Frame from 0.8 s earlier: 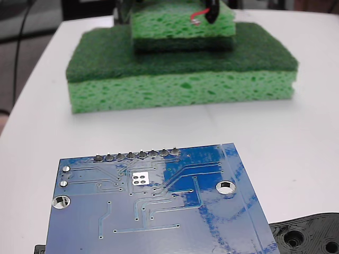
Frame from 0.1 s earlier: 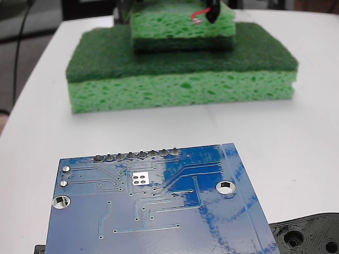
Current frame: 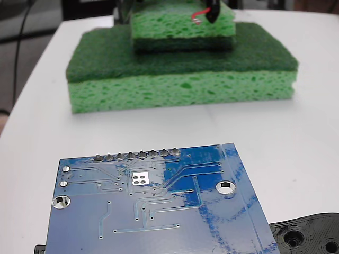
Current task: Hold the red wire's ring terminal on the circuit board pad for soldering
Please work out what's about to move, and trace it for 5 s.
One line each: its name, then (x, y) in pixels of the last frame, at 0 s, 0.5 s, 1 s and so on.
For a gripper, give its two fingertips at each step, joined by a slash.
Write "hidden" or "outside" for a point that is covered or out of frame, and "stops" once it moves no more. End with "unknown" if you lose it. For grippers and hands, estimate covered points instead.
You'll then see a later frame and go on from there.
red wire with ring terminal: (197, 15) hidden hidden (164, 31) (146, 72) (139, 95) (140, 108) (141, 120) (140, 126) (140, 129) (139, 132)
black robot gripper: (124, 21)/(212, 22) outside outside (62, 23)/(200, 16) (40, 51)/(188, 40) (32, 68)/(183, 56) (35, 78)/(182, 66) (38, 89)/(182, 76) (38, 93)/(181, 81) (38, 96)/(180, 84) (38, 99)/(179, 87)

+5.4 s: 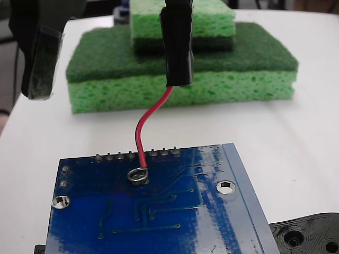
red wire with ring terminal: (140, 131) (141, 131) (142, 131) (144, 124) (147, 115) (149, 105) hidden (216, 3) (210, 7) (204, 13) (204, 15)
black robot gripper: (39, 98)/(180, 86) (40, 98)/(180, 85) (41, 98)/(182, 85) (41, 93)/(183, 79) (42, 86)/(186, 71) (43, 79)/(188, 63) outside (134, 6)/(229, 1) (132, 13)/(223, 11) (130, 20)/(217, 20) (129, 21)/(217, 22)

